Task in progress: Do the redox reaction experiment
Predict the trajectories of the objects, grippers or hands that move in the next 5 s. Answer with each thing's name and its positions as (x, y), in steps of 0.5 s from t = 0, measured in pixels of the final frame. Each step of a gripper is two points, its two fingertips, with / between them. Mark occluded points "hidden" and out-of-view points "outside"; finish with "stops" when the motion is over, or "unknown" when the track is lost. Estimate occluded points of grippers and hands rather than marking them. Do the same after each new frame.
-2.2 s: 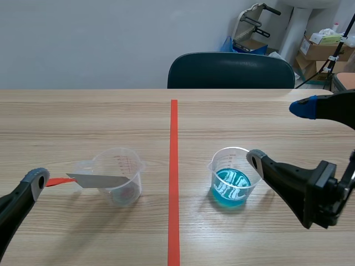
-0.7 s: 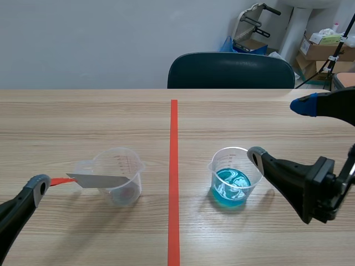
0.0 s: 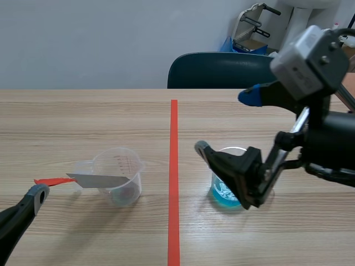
metal strip with red tape tab: (93, 181) (93, 181) (93, 181) (93, 181) (95, 174) (96, 171) (104, 156) (101, 138) (95, 121) (89, 103) (89, 103)
robot's left gripper: outside/(37, 186) outside/(14, 234) outside outside outside stops
robot's right gripper: (201, 143)/(241, 99) (120, 158)/(157, 111) (62, 191)/(97, 136) (48, 184)/(85, 133) (54, 161)/(75, 134) (53, 130)/(54, 129) (74, 128)/(75, 127) (57, 70)/(58, 69) (32, 23)/(33, 22) (28, 20)/(29, 19) (28, 21)/(29, 19)

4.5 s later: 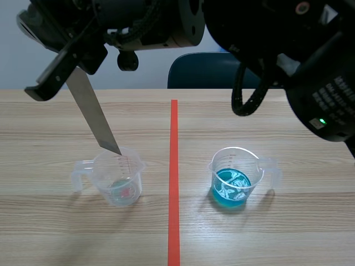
metal strip with red tape tab: (89, 103) (89, 103) (88, 104) (88, 104) (88, 104) (88, 104) (90, 105) (105, 109) (166, 111) (225, 104) (249, 96)
robot's right gripper: (28, 20)/(29, 19) (28, 21)/(29, 19) (28, 21)/(29, 19) (28, 21)/(29, 19) (28, 21)/(29, 19) (28, 21)/(29, 19) (28, 21)/(29, 19) (55, 23)/(56, 22) (143, 35)/(144, 33) (225, 21)/(225, 20) (241, 16)/(242, 14)

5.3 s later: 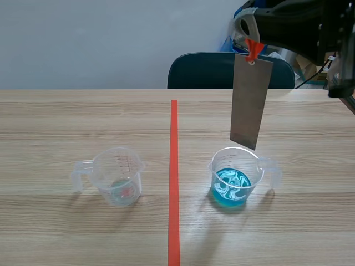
metal strip with red tape tab: (250, 98) (251, 103) stops
robot's left gripper: outside outside outside outside outside outside outside outside outside outside/(8, 181) (113, 117)/(113, 117)
robot's right gripper: (242, 19)/(242, 18) (241, 31)/(241, 30) stops

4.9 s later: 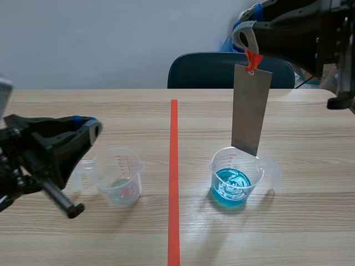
robot's left gripper: (93, 125)/(93, 125) (144, 127)/(144, 127) (198, 133)/(198, 133) (216, 139)/(216, 139) (202, 137)/(202, 137) (131, 136)/(135, 139) (40, 151)/(79, 169) (35, 174)/(83, 200) (37, 166)/(84, 192) (41, 167)/(87, 195) (41, 167)/(87, 195)

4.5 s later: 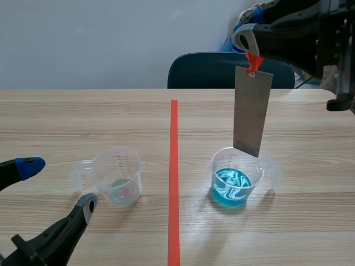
metal strip with red tape tab: (251, 108) (251, 108) (251, 108) (251, 108) (251, 108) (251, 108) (251, 108) (251, 108) (251, 108) (248, 122) (244, 136)
robot's left gripper: (41, 167)/(87, 195) (41, 167)/(87, 195) (43, 167)/(90, 199) (43, 167)/(89, 199) (45, 167)/(91, 201) stops
robot's right gripper: (241, 34)/(242, 33) (241, 34)/(242, 33) (241, 34)/(242, 33) (241, 34)/(242, 33) (241, 34)/(242, 33) (241, 34)/(242, 33) (241, 34)/(242, 33) (241, 34)/(242, 33) (241, 34)/(242, 33) (243, 52)/(244, 50) (230, 89)/(230, 88)

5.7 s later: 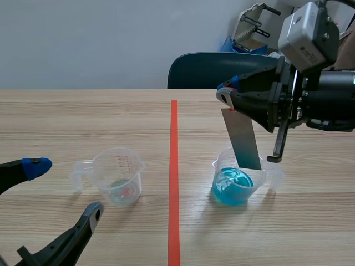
metal strip with red tape tab: (242, 136) (241, 135) (239, 134) (232, 137) (234, 144) (237, 151) (239, 156) stops
robot's right gripper: (223, 91)/(223, 90) (223, 89)/(224, 88) (223, 88)/(224, 87) (224, 83)/(224, 82) (225, 110)/(226, 109) (228, 125)/(228, 124) stops

